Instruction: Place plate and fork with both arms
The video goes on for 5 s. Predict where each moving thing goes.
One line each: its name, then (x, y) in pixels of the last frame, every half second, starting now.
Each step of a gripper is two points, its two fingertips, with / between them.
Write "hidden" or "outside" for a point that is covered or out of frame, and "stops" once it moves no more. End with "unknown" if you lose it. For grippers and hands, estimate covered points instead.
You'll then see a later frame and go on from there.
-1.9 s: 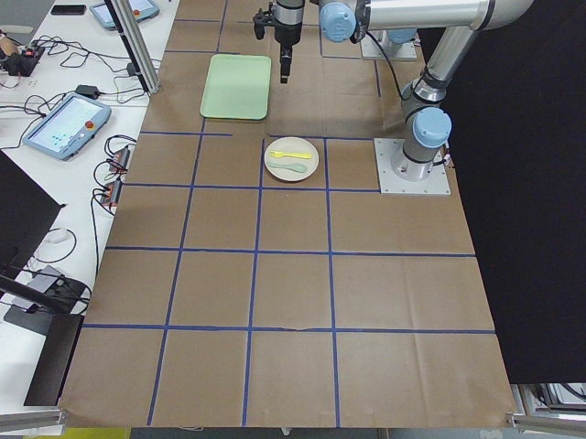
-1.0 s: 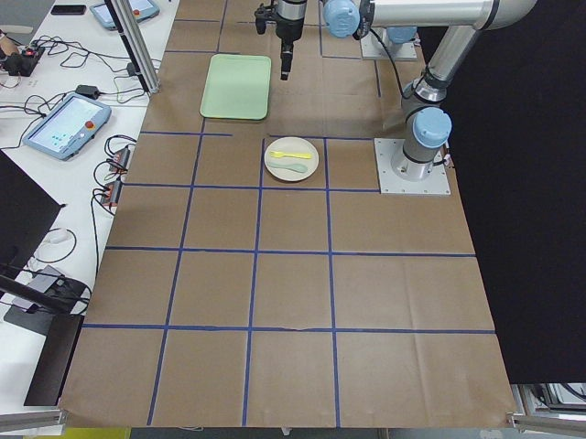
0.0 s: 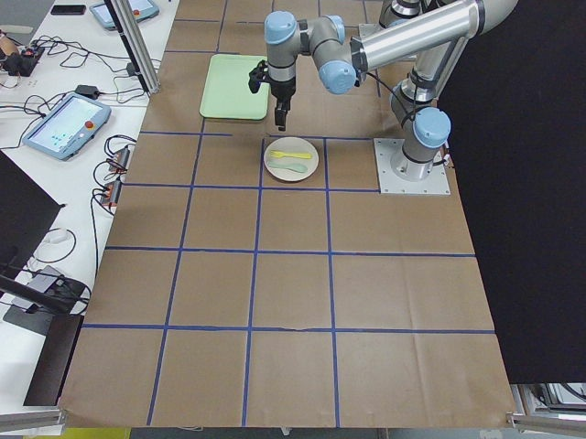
white round plate: (291, 158) (291, 158) (291, 158) (291, 158) (289, 157) (287, 156) (280, 143) (270, 119) (260, 94) (247, 86) (236, 82)
yellow fork: (290, 155) (290, 155) (290, 155) (290, 154) (288, 153) (286, 152) (279, 139) (269, 116) (259, 92) hidden hidden
pale green spoon: (288, 166) (288, 166) (288, 166) (288, 166) (287, 165) (285, 163) (279, 150) (269, 126) (259, 102) hidden hidden
robot's left gripper: (283, 130)/(287, 111) (276, 166)/(281, 145) (270, 182)/(276, 161) (277, 185)/(283, 164) (279, 182)/(282, 170) (280, 178)/(281, 176) (278, 174)/(279, 173) (268, 149)/(268, 148) (254, 114)/(254, 113) (240, 98)/(241, 97) (233, 96)/(233, 95)

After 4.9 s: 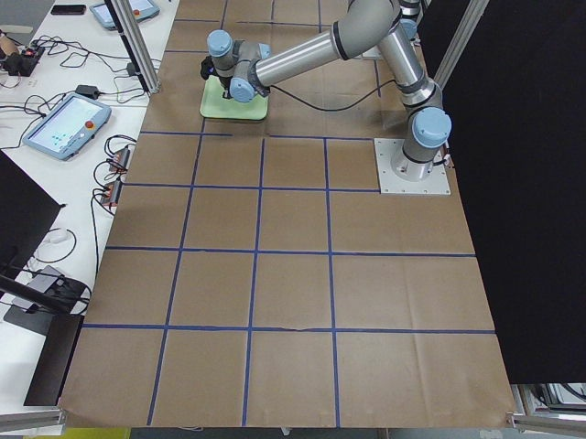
robot's left gripper: (234, 96)/(234, 95) (230, 97)/(230, 95) (231, 94)/(235, 80) (253, 73)/(258, 55) (280, 56)/(286, 39) (290, 63)/(295, 45) (296, 70)/(301, 53) stops
robot's right gripper: outside outside outside outside outside outside (246, 34)/(247, 20) (244, 60)/(245, 45) (240, 70)/(241, 55) (240, 76)/(241, 66) (241, 77)/(241, 71)

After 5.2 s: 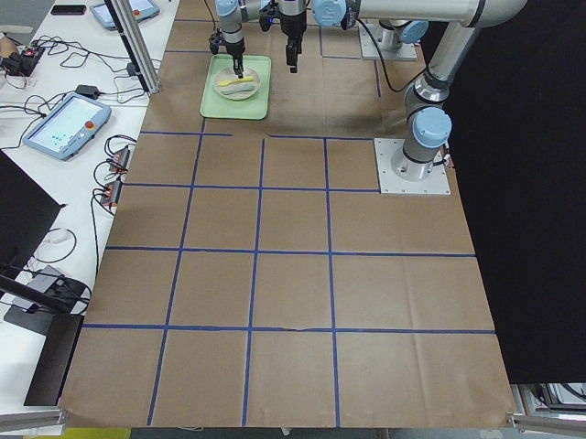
yellow fork: (235, 80) (235, 80) (235, 80) (234, 80) (233, 79) (232, 78) (233, 70) (234, 62) (236, 58) (239, 61) (240, 62)
robot's right gripper: (241, 78)/(241, 71) (242, 80)/(242, 74) (240, 83)/(241, 76) (239, 83)/(240, 77) (239, 81)/(239, 78) (238, 80)/(238, 77) (237, 74)/(237, 71) (240, 64)/(240, 60) (244, 55)/(245, 51) (244, 62)/(245, 59) (245, 63)/(245, 60)

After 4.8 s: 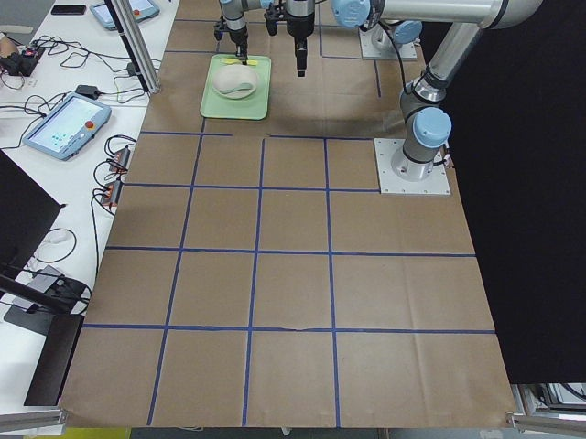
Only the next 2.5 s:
robot's right gripper: (245, 64)/(245, 61) (243, 64)/(246, 55) (250, 42)/(252, 28) (267, 13)/outside outside outside

